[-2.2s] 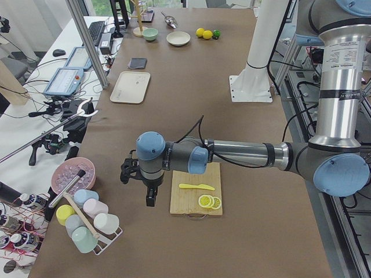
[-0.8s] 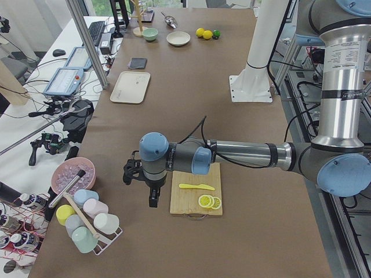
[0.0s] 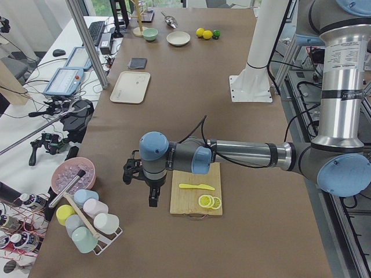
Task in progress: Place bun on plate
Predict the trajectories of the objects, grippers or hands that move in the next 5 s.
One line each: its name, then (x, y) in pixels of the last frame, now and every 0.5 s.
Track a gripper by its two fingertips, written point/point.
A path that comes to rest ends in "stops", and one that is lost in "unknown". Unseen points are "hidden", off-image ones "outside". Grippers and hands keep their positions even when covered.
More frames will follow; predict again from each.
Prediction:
robot's left gripper: (155, 203)/(158, 182) (155, 203)/(158, 182) (155, 203)/(158, 182) (155, 202)/(158, 182) (152, 198)/(157, 178) (150, 193)/(155, 173) (153, 194)/(158, 174) (152, 193)/(158, 173) (152, 194)/(158, 174) (153, 195)/(159, 175) (155, 197)/(160, 177)
robot's right gripper: (183, 4)/outside (183, 4)/outside (183, 4)/outside (183, 4)/outside (183, 4)/(183, 0) (181, 9)/(181, 5) (178, 21)/(179, 17) (179, 33)/(179, 28) (180, 35)/(180, 30) (179, 34)/(179, 33) (176, 33)/(176, 33)

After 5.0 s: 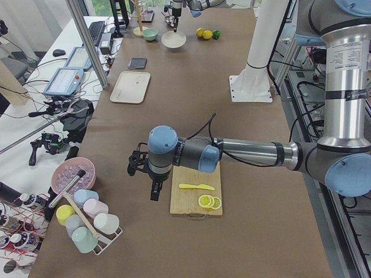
round cream plate: (173, 39) (173, 47) (174, 56) (178, 67) (182, 78) (185, 84) stops
robot's left gripper: (155, 197)/(160, 177) (155, 196)/(160, 175) (153, 183)/(155, 163) (160, 160)/(161, 143) (167, 148)/(168, 133) (170, 147)/(171, 133) (171, 149)/(172, 134) (176, 154)/(177, 140) (181, 162)/(183, 148) (182, 162)/(184, 150) (182, 159)/(183, 153)
robot's right gripper: (176, 33)/(176, 33) (172, 37)/(173, 37) (176, 52)/(176, 52) (183, 62)/(183, 61) (187, 72)/(187, 72) (190, 77)/(190, 77) (190, 78)/(190, 77) (186, 75)/(189, 72) (183, 71)/(187, 67) (181, 68)/(185, 65) (176, 60)/(181, 57)

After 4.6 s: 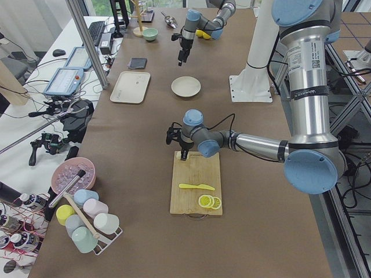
small pale bun: (183, 155) (183, 155) (179, 149) (174, 140) (167, 114) (172, 97) (185, 87) (188, 86) stops
robot's left gripper: (182, 160)/(184, 152) (182, 158)/(183, 153) (182, 156)/(183, 151) (175, 145)/(176, 140) (164, 118)/(165, 114) (173, 93)/(173, 90) (186, 87)/(186, 84) (189, 85)/(189, 81) (188, 87)/(188, 84) stops
robot's right gripper: (180, 67)/(185, 64) (175, 56)/(179, 52) (173, 38)/(175, 31) (178, 18)/(178, 13) (182, 9)/(182, 4) (184, 10)/(184, 5) stops

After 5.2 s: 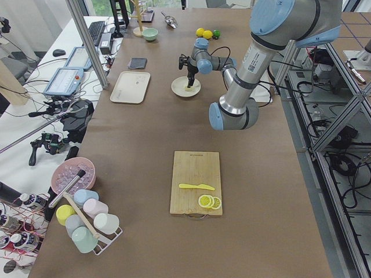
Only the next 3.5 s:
robot's left gripper: (188, 88)/(188, 78) (173, 89)/(174, 80) (151, 107)/(155, 97) (136, 141)/(142, 129) (135, 186)/(143, 168) (150, 206)/(156, 185) (153, 209)/(158, 187) (153, 209)/(159, 188)

